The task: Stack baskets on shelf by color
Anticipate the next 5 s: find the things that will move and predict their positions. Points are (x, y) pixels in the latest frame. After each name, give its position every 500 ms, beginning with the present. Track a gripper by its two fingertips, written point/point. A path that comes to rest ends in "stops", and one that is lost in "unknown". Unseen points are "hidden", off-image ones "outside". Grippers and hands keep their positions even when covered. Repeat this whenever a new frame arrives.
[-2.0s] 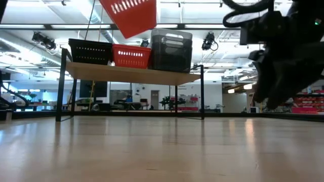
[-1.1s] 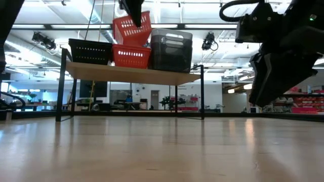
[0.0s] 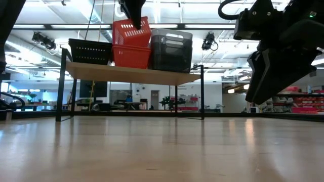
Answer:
red slotted basket: (132, 36) (131, 54) stops
robot's left gripper: (138, 29)/(139, 28) (138, 29)/(140, 27) (141, 26)/(142, 24) outside outside outside outside outside (94, 5)/(94, 5) (73, 16)/(73, 16) (66, 10)/(66, 10)
robot's right gripper: (255, 103)/(248, 101) (255, 103)/(248, 101) (245, 99)/(240, 96) (228, 40)/(225, 43) (236, 16)/(234, 20) (245, 10)/(244, 12) outside (248, 27)/(248, 27) (256, 38)/(256, 38) (260, 40)/(259, 40) (259, 43)/(259, 43)

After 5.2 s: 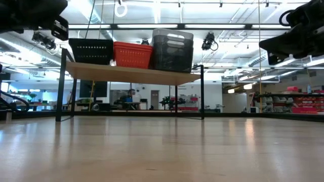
robot's left gripper: (66, 2)/(66, 2) (59, 7)/(59, 7) (71, 22)/(70, 22) (73, 26)/(72, 25) stops
robot's right gripper: (259, 45)/(259, 45) (259, 47)/(259, 47) (259, 47)/(259, 47) (259, 47)/(259, 47) (259, 47)/(259, 47) (254, 36)/(253, 36) stops

